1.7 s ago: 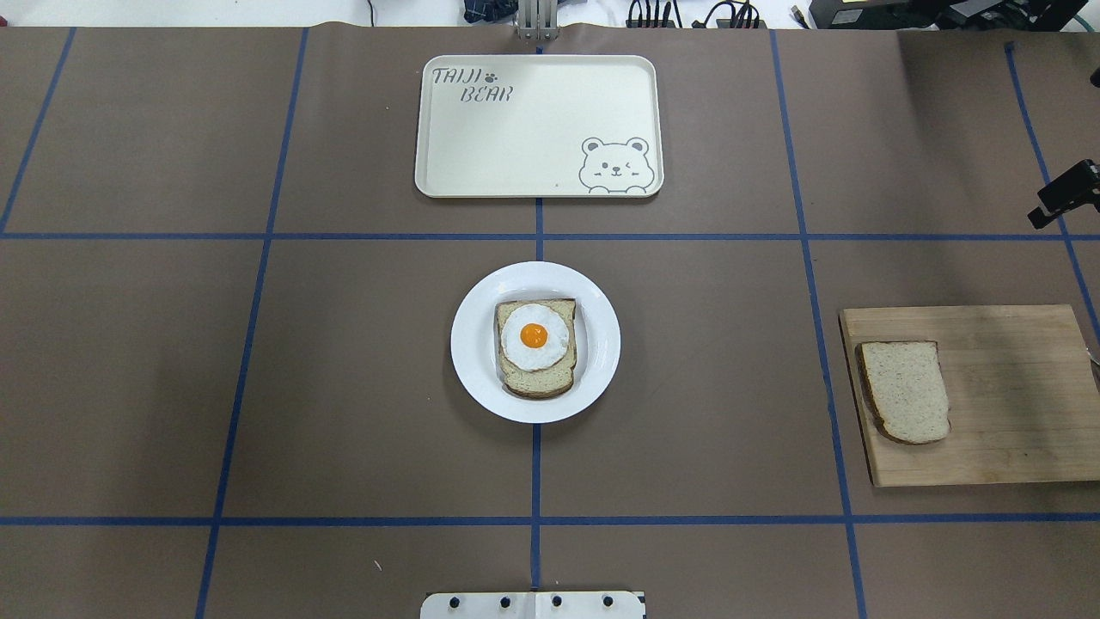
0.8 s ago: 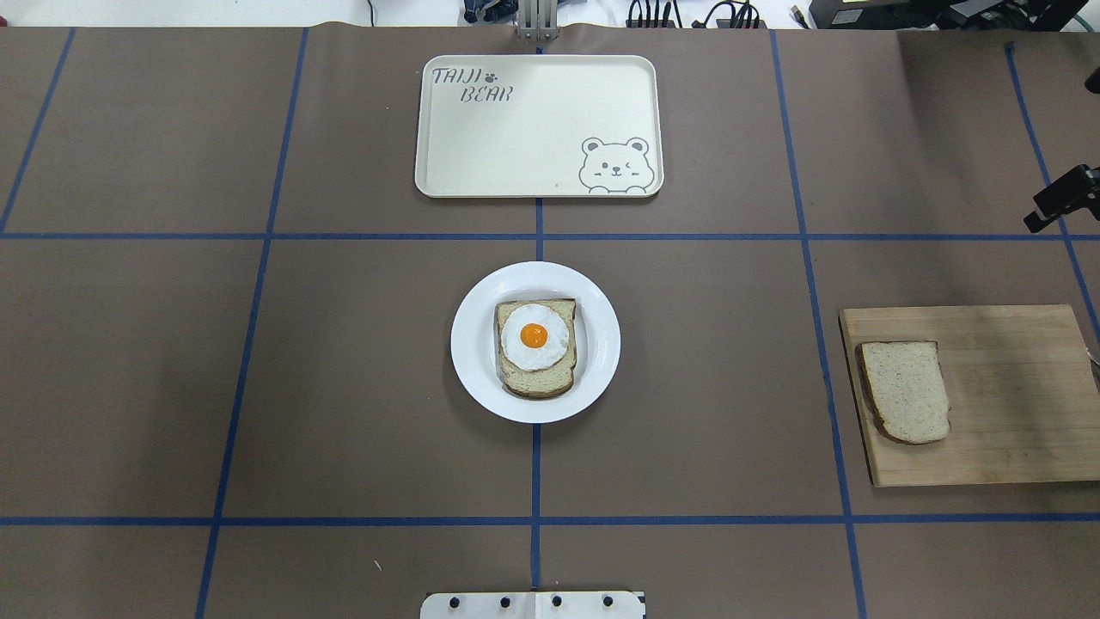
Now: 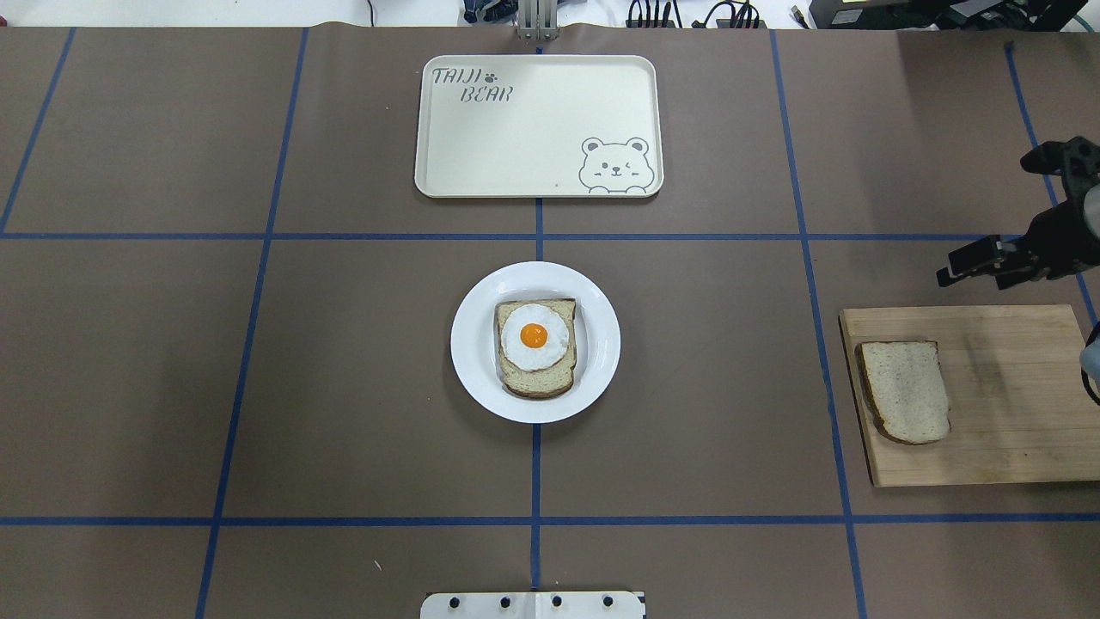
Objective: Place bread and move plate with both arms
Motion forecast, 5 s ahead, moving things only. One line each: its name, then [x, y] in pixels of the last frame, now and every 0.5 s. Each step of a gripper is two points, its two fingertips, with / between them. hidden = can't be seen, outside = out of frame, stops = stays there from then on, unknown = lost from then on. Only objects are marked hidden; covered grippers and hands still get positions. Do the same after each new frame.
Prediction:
plain bread slice: [904, 390] [904, 390] [904, 390] [904, 390] [904, 390] [901, 391] [898, 392] [899, 367] [789, 321] [652, 315] [538, 340]
robot's right gripper: [919, 307]/[972, 313] [920, 337]/[969, 344] [917, 348]/[961, 354] [914, 354]/[957, 359] [916, 359]/[950, 362] [928, 362]/[933, 363] [929, 361]/[932, 361] [936, 341]/[937, 341] [829, 266]/[830, 266] [633, 279]/[634, 280] [564, 308]/[565, 309]

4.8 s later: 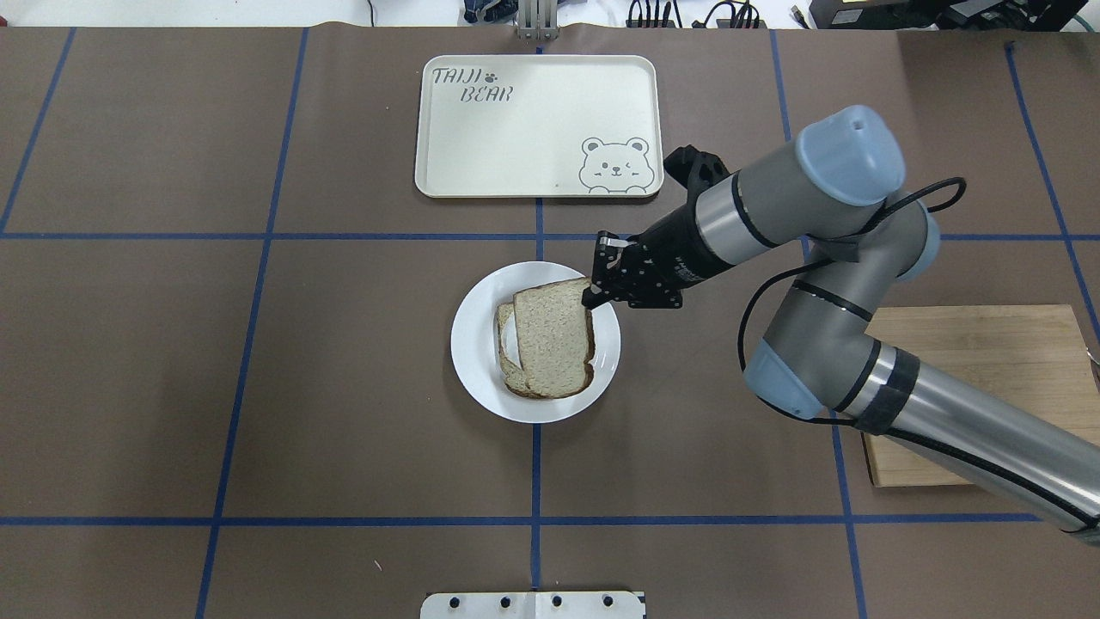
plain bread slice: [553, 337] [528, 342] [529, 347] [526, 347] [526, 347] [526, 347] [526, 347] [526, 347] [534, 329] [547, 301] [559, 273]
white round plate: [534, 342] [534, 342] [534, 342] [534, 342] [534, 342] [534, 342] [534, 342] [534, 342] [542, 325] [554, 298] [566, 272]
bread slice with egg topping: [536, 347] [536, 347] [536, 347] [536, 347] [536, 347] [536, 347] [536, 347] [536, 347] [543, 330] [555, 303] [566, 277]
robot's left gripper: outside outside [20, 240]/[74, 237] [235, 290]/[282, 272] [385, 340]/[425, 307] [428, 364]/[456, 332] [448, 359]/[471, 333] [461, 368]/[482, 345] [477, 377]/[489, 364] [496, 372]/[498, 370] [522, 312]/[523, 309]
robot's right gripper: [576, 304]/[577, 305] [555, 308]/[556, 309] [551, 303]/[562, 309] [599, 259]/[648, 284] [726, 214]/[775, 238] [846, 227]/[896, 231] [906, 211]/[961, 202] [934, 207]/[994, 191] stops

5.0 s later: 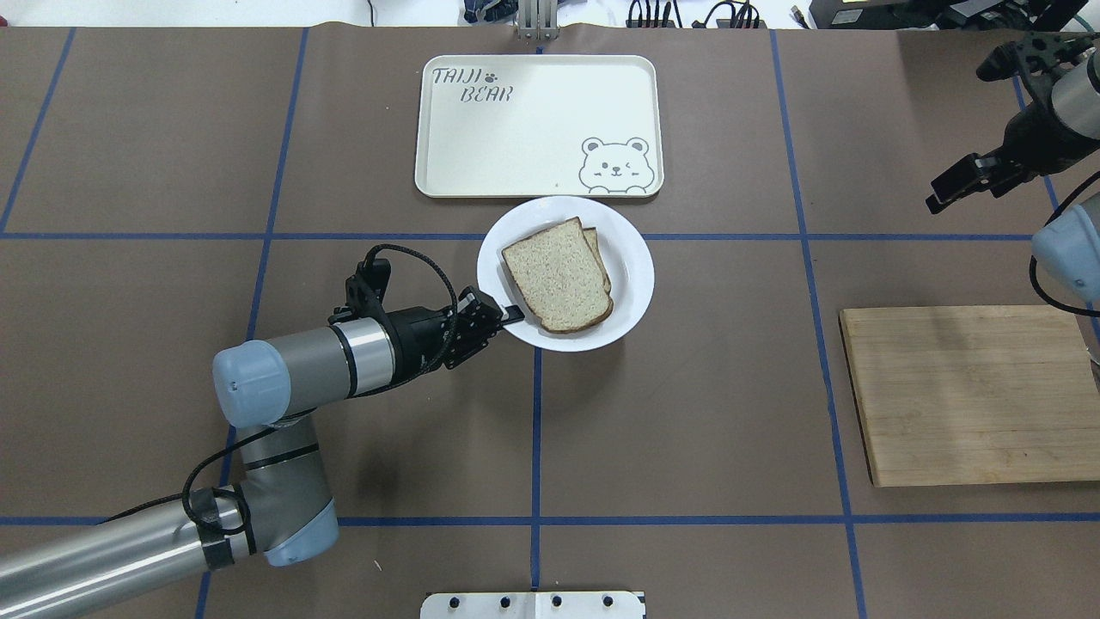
plain bread slice: [559, 275] [586, 187] [587, 140] [583, 117] [585, 113] [589, 116] [590, 123] stops
white round plate: [566, 273] [592, 187] [589, 140] [582, 117] [583, 113] [587, 115] [588, 120] stops
bread slice with egg topping: [566, 279] [592, 191] [590, 143] [583, 118] [585, 114] [589, 117] [590, 122] stops
robot's left gripper: [520, 318]/[521, 315] [562, 231]/[563, 229] [579, 180]/[580, 177] [578, 164]/[578, 161] [583, 161]/[583, 159] [590, 159]/[591, 155] [596, 179]/[600, 127] [608, 165]/[615, 106] [552, 171]/[570, 114] [420, 148]/[441, 92] [181, 98]/[215, 56]
robot's right gripper: [933, 207]/[992, 191] [934, 209]/[994, 193] [931, 210]/[991, 194] [928, 210]/[987, 194] [921, 213]/[979, 196] [917, 212]/[975, 196] [916, 213]/[974, 197] [916, 213]/[974, 197] [918, 208]/[976, 192] [926, 197]/[986, 181] [931, 179]/[994, 164]

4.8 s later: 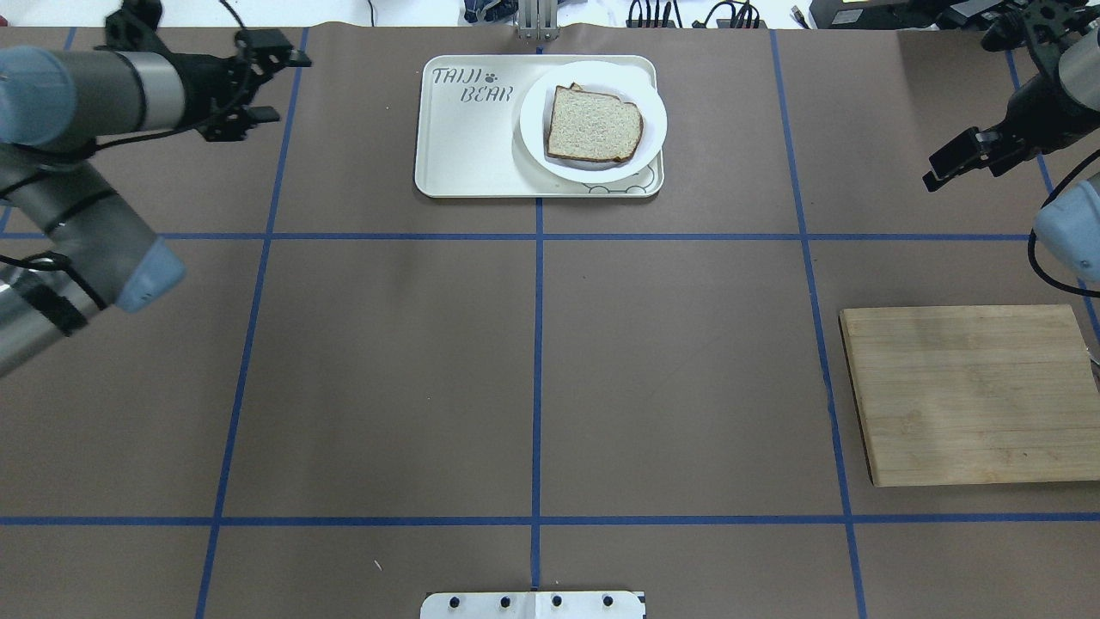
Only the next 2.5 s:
robot's left gripper: [275, 113]/[303, 64] [39, 79]/[94, 58] outside outside outside outside
robot's right gripper: [930, 185]/[991, 170] [933, 172]/[997, 156] [941, 164]/[1006, 149] [987, 160]/[1057, 147] [998, 165]/[1068, 151] [997, 168]/[1067, 155]

